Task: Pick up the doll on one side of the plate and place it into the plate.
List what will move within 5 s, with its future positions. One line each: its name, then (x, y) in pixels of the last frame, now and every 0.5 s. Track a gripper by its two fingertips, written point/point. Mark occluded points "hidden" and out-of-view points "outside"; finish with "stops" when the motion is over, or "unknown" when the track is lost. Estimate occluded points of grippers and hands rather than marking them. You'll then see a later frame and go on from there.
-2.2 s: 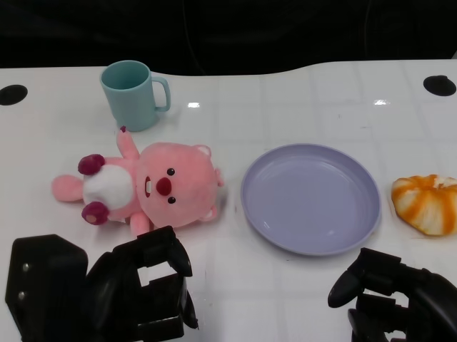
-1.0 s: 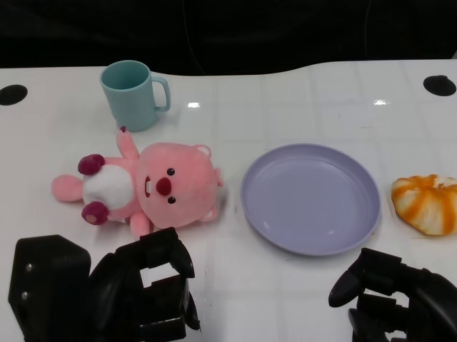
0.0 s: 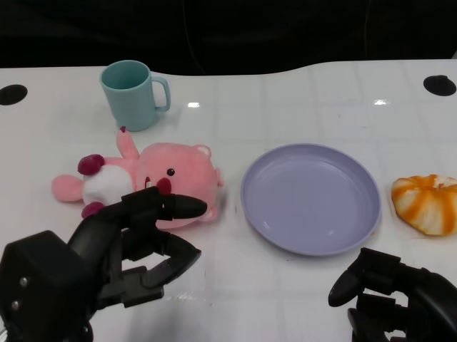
pink plush doll: (149, 185) (149, 185) (149, 185) (149, 185) (149, 185) (147, 182) (145, 180) (144, 179) (145, 186) (151, 177) (179, 157)
left gripper: (199, 252)/(206, 207) (168, 239)/(174, 165) (152, 231)/(154, 147) (146, 225)/(143, 144) (141, 220)/(131, 142) (135, 216)/(131, 148) (129, 212)/(131, 153) (124, 210)/(130, 159) (122, 214)/(129, 165) (125, 200)/(135, 153) (150, 179)/(162, 132)
right gripper: (350, 310)/(331, 304) (350, 310)/(331, 305) (350, 311)/(331, 306) (350, 312)/(331, 307) (351, 314)/(331, 309) (351, 315)/(331, 310) (351, 317)/(331, 312) stops

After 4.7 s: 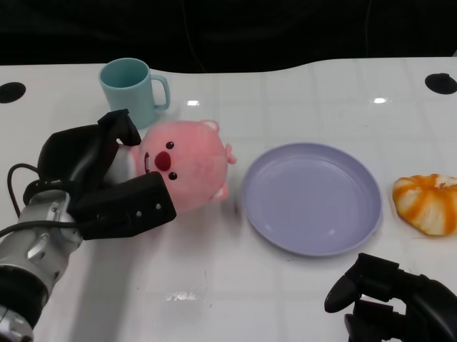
pink plush doll: (155, 170) (199, 153) (258, 154) (308, 160) (314, 180) stops
left gripper: (128, 190)/(138, 143) (171, 174)/(183, 128) (232, 171)/(243, 126) (280, 175)/(291, 132) (281, 184)/(299, 138) (284, 191)/(298, 121) (276, 203)/(283, 116) (261, 217)/(265, 138) (243, 249)/(245, 186) (214, 313)/(213, 258) (201, 339)/(199, 286)
right gripper: (347, 316)/(327, 310) (348, 319)/(328, 314) (345, 323)/(325, 318) (340, 328)/(320, 324) (337, 329)/(317, 325) (339, 327)/(319, 322) (342, 325)/(321, 321) (343, 326)/(322, 322) (344, 328)/(323, 325) (345, 328)/(323, 325) (348, 325)/(327, 321)

